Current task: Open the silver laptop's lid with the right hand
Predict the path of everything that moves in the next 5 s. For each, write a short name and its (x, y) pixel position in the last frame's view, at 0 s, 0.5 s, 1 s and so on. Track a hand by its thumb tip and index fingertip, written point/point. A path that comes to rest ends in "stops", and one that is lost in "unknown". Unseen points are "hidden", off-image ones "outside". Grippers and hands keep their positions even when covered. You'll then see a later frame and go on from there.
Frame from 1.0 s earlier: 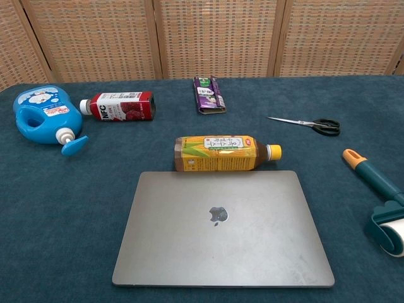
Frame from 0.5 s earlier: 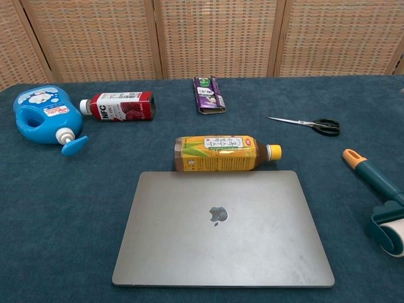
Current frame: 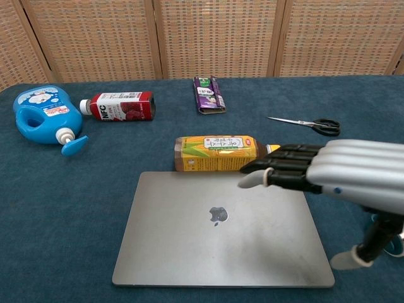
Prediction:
silver laptop: (222, 227) (222, 227) (222, 227) (222, 227) (221, 226) (217, 213) (216, 193) (218, 189) stops
yellow tea bottle: (224, 153) (224, 153) (224, 153) (224, 153) (224, 153) (225, 146) (226, 135) stops
left robot hand: outside outside outside outside outside outside outside outside (29, 153)/(49, 176) (95, 175)/(109, 198) (130, 192)/(138, 216)
right robot hand: (332, 263)/(240, 184) (255, 283)/(167, 218) (232, 292)/(150, 229) (223, 294)/(144, 233) (215, 292)/(143, 233) (206, 263)/(139, 206) (206, 189)/(149, 150) (220, 150)/(173, 116) (222, 144)/(178, 111) (222, 143)/(179, 109) (223, 144)/(179, 105)

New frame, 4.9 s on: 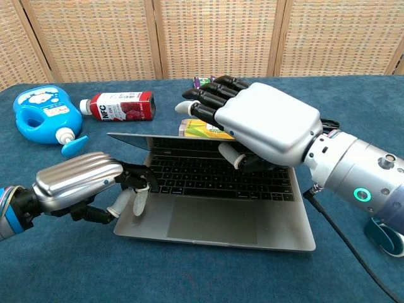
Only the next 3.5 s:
silver laptop: (217, 188) (218, 183) (220, 169) (220, 162) (221, 156) stops
left robot hand: (129, 190)/(137, 213) (136, 202)/(143, 225) (140, 204)/(147, 228) (141, 205)/(148, 229) (142, 205)/(148, 228) (139, 201)/(149, 223) (106, 187)/(126, 185) (61, 171)/(90, 138)
right robot hand: (220, 146)/(176, 108) (233, 133)/(191, 94) (262, 110)/(224, 70) (272, 90)/(238, 48) (277, 73)/(246, 30) (275, 64)/(247, 21) (299, 65)/(272, 10) (333, 73)/(309, 0)

